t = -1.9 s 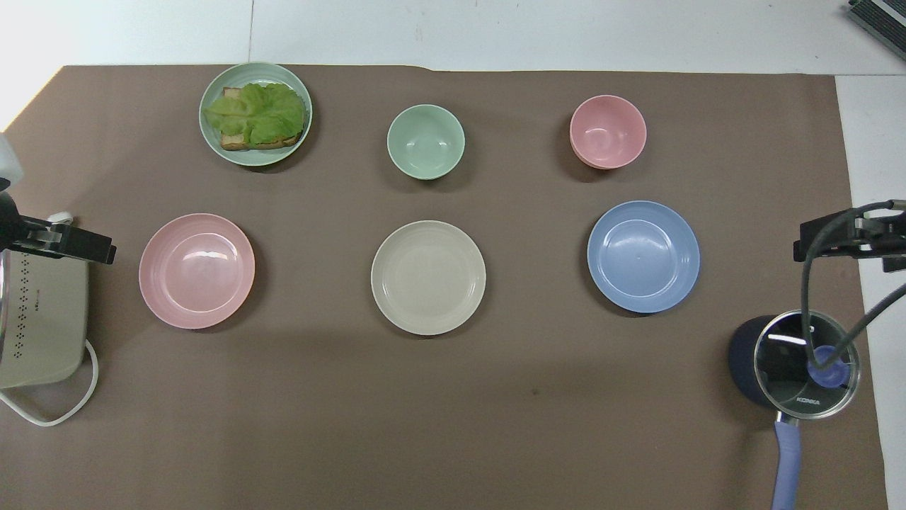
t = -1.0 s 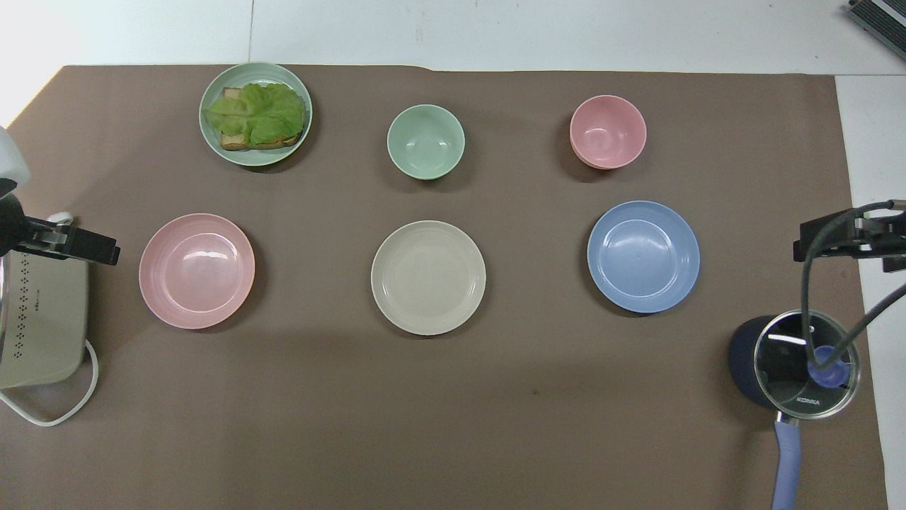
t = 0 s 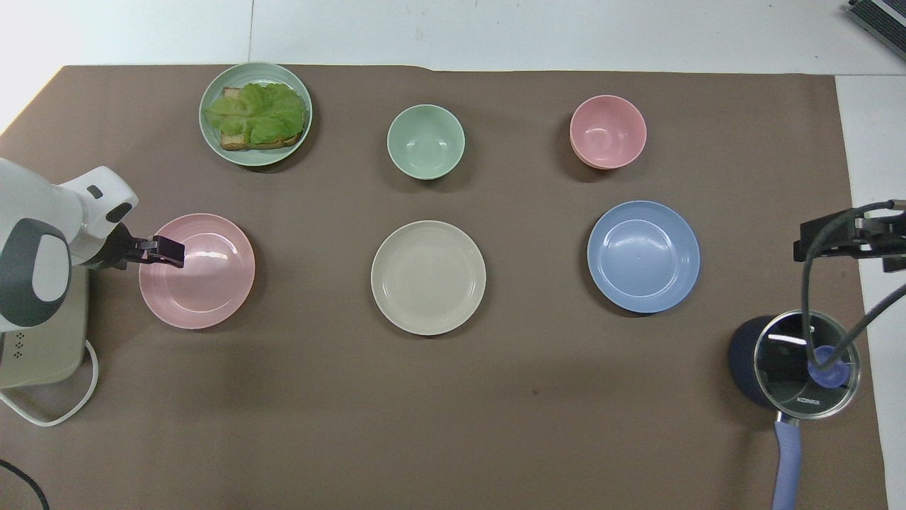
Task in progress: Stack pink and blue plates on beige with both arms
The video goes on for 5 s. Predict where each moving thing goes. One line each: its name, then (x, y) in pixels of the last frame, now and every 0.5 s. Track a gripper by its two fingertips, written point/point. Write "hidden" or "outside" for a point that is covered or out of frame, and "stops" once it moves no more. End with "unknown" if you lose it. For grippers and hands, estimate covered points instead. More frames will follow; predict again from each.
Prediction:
pink plate: (197, 271) (197, 271) (197, 271) (197, 271) (206, 277) (213, 286) (313, 296) (407, 291) (426, 280) stops
robot's left gripper: (177, 261)/(124, 262) (173, 278)/(121, 287) (162, 284)/(111, 300) (165, 285)/(123, 301) (152, 296)/(147, 298) (155, 305)/(153, 306) (281, 315)/(279, 316) (367, 306)/(365, 307) (380, 294)/(348, 304) (307, 268)/(254, 281) (205, 254)/(144, 257)
robot's right gripper: (886, 262)/(800, 252) (888, 262)/(803, 252) (891, 262)/(806, 252) (891, 252)/(806, 242) (890, 245)/(806, 234) (875, 235)/(795, 224) (839, 221)/(766, 213) (789, 205)/(726, 203) (777, 205)/(720, 205) (755, 226)/(702, 226) (727, 247)/(684, 251)

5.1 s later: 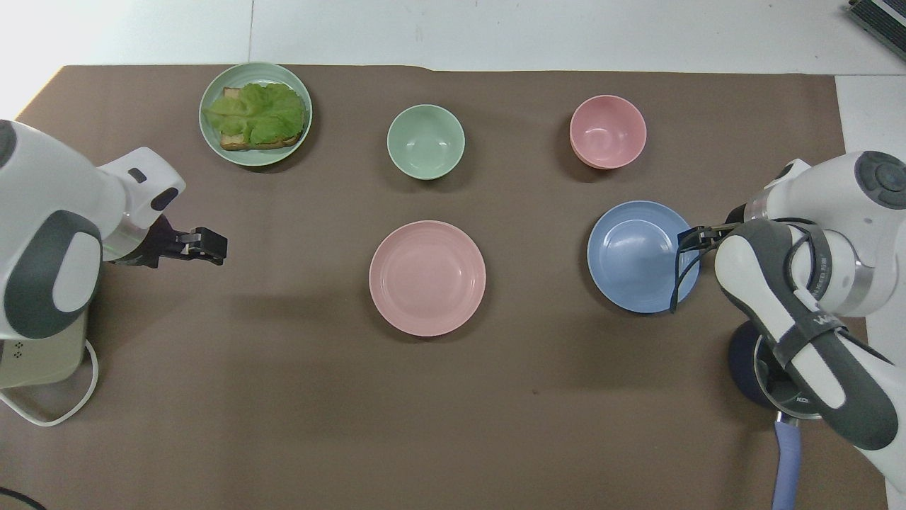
blue plate: (643, 256) (643, 256) (636, 255) (617, 254) (546, 253) (472, 264) (439, 271) (434, 276) stops
robot's left gripper: (188, 252)/(124, 252) (171, 253)/(96, 247) (135, 250)/(57, 248) (106, 248)/(28, 251) stops
robot's right gripper: (721, 251)/(685, 254) (702, 259)/(683, 260) (687, 256)/(685, 256) (684, 248)/(681, 248) (611, 254)/(608, 254) (537, 269)/(535, 268) (502, 277)/(500, 277) (492, 283)/(489, 282) (508, 279)/(471, 274) (604, 242)/(548, 234) (755, 242)/(688, 228)

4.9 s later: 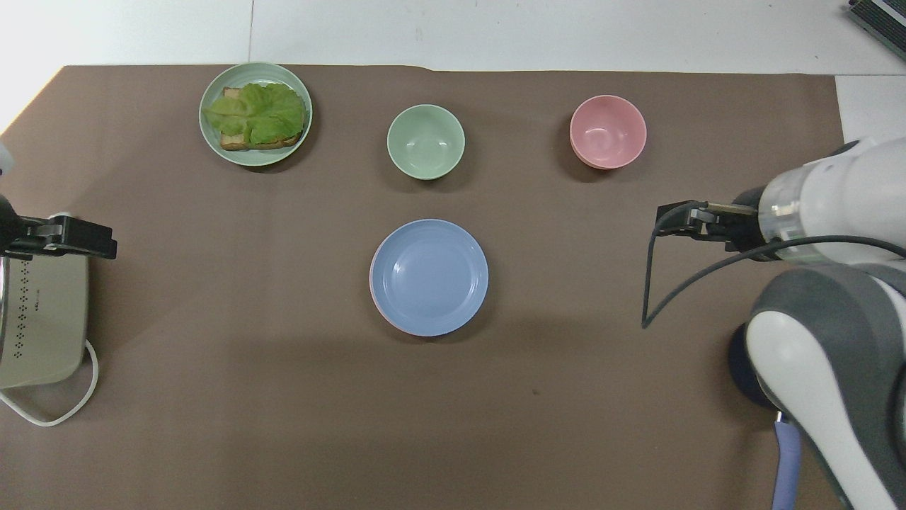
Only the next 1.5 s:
robot's right gripper: (725, 243)/(661, 229) (833, 228)/(755, 219) (867, 235)/(783, 226) (863, 244)/(779, 239)

